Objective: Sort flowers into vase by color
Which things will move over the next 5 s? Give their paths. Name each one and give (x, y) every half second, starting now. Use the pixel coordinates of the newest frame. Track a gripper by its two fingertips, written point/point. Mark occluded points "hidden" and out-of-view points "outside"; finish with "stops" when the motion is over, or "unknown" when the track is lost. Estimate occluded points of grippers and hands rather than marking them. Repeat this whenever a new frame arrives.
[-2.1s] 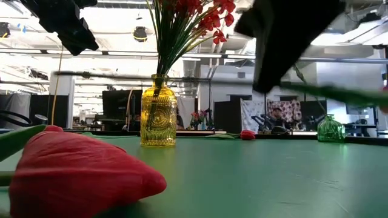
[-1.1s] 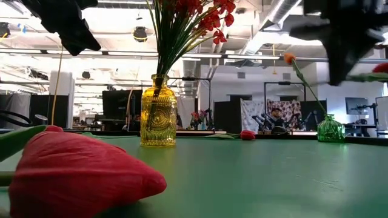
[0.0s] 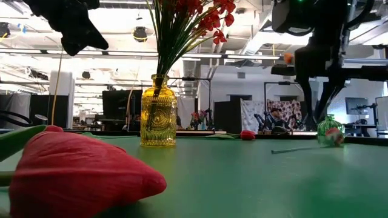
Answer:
orange tulip: (312, 145) (296, 142) (296, 142) (296, 142) (297, 136) (297, 129) (288, 62) (302, 39) (324, 40) (338, 53) (338, 62)
robot's left gripper: (106, 48)/(106, 48) (102, 46)/(102, 46) (100, 45)/(100, 45) (99, 45)/(99, 45) (100, 46)/(100, 46) (102, 47)/(102, 47) (108, 48)/(108, 48) (113, 48)/(113, 48) (121, 46)/(121, 45) (125, 51)/(125, 51) (125, 52)/(125, 52)
robot's right gripper: (319, 119)/(312, 118) (322, 111)/(321, 110) (303, 108)/(324, 111) (281, 138)/(299, 141) (288, 147)/(300, 149) (300, 134)/(302, 135) (282, 64)/(283, 64) (298, 31)/(298, 31) (325, 39)/(325, 39) (339, 52)/(339, 52) (339, 61)/(340, 61)

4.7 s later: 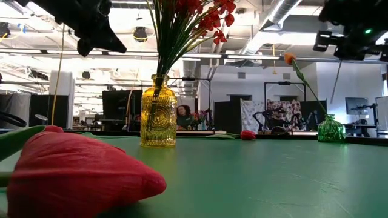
orange tulip: (339, 58) (337, 65) (334, 68) (335, 70) (328, 79) (323, 89) stops
robot's left gripper: (125, 52)/(125, 52) (125, 52)/(125, 52) (125, 52)/(125, 52) (125, 53)/(125, 53) (125, 53)/(125, 53) (124, 53)/(124, 53) (124, 53)/(124, 53) (124, 53)/(124, 53) (124, 52)/(124, 52) (124, 51)/(124, 51) (114, 63)/(114, 63)
robot's right gripper: (341, 57)/(341, 57) (337, 64)/(338, 65) (333, 69)/(334, 69) (336, 69)/(336, 69) (327, 78)/(328, 78) (322, 89)/(322, 89) (320, 89)/(323, 89) (309, 86)/(318, 84) (288, 76)/(298, 71) (269, 72)/(278, 69) (264, 67)/(272, 68)

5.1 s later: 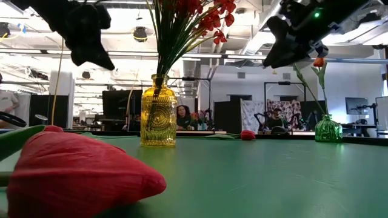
orange tulip: hidden hidden hidden hidden hidden hidden hidden hidden (46, 7) (108, 25) (141, 55)
robot's left gripper: (113, 69)/(113, 69) (89, 92)/(88, 87) outside outside outside outside outside outside outside (130, 33)/(130, 33) (159, 63)/(159, 63)
robot's right gripper: (264, 65)/(272, 67) (267, 63)/(274, 67) (268, 67)/(275, 70) (271, 70)/(277, 73) (276, 76)/(282, 77) (276, 76)/(281, 77) (272, 77)/(278, 78) (263, 72)/(269, 74) (259, 70)/(265, 71) (241, 52)/(244, 46) (243, 55)/(244, 47)

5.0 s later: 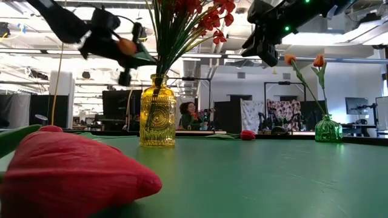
orange tulip: (141, 55) (168, 64) (191, 70) (196, 71) (197, 71) (199, 71) (216, 59) (250, 22) (286, 29) (311, 36) (318, 44)
robot's left gripper: (159, 63)/(159, 63) (186, 70)/(186, 70) (206, 75)/(206, 75) (210, 73)/(210, 73) (210, 72)/(210, 72) (210, 74)/(211, 67) (200, 68)/(200, 56) (199, 66)/(199, 54) (173, 61)/(176, 51) (155, 66)/(158, 56) (155, 68)/(159, 57)
robot's right gripper: (243, 55)/(244, 47) (236, 59)/(235, 51) (221, 72)/(220, 63) (214, 81)/(213, 71) (213, 78)/(212, 73) (212, 76)/(212, 76) (221, 72)/(221, 71) (246, 31)/(247, 32) (284, 34)/(284, 34) (310, 47)/(311, 48) (315, 60)/(315, 60)

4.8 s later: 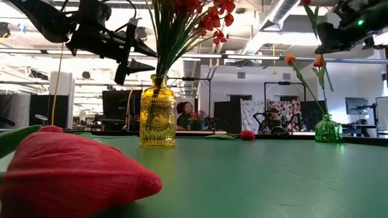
orange tulip: (317, 40) (319, 50) (320, 57) (321, 60) (321, 63) (320, 67) (320, 74) (320, 80) (320, 86) (317, 85) (315, 85)
robot's right gripper: (316, 52)/(317, 52) (317, 66)/(318, 66) (319, 72)/(319, 72) (320, 74)/(321, 74) (320, 74)/(321, 74) (316, 78)/(317, 78) (318, 87)/(319, 87) (320, 93)/(322, 93) (318, 92)/(323, 92) (315, 92)/(323, 91) (313, 96)/(322, 95)

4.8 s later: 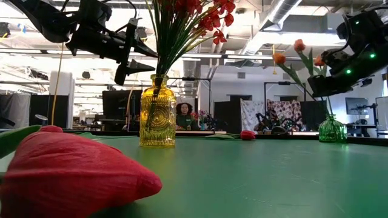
orange tulip: (316, 85) (313, 85) (310, 86) stops
red tulip: (68, 173) (68, 173) (68, 173) (68, 173) (68, 173) (68, 173) (68, 173) (68, 173) hidden hidden (26, 160)
red tulip: (219, 136) (219, 136) (219, 136) (219, 136) (219, 136) (219, 136) (219, 136) (219, 136) (219, 136) (217, 126) (210, 92)
robot's left gripper: (155, 68)/(159, 57) (155, 68)/(159, 57) (154, 71)/(158, 60) (153, 75)/(157, 64) (150, 82)/(153, 72) (141, 96)/(145, 89) (158, 109)/(160, 108) (166, 130)/(165, 132) (160, 142)/(158, 143) (160, 136)/(160, 136) (166, 97)/(166, 97)
robot's right gripper: (313, 95)/(321, 94) (312, 92)/(322, 90) (308, 86)/(317, 86) (307, 86)/(316, 91) (301, 90)/(307, 97) (298, 81)/(301, 90) (305, 92)/(307, 102) (308, 92)/(310, 104) (305, 88)/(307, 101) (305, 89)/(307, 101) (298, 89)/(300, 100)

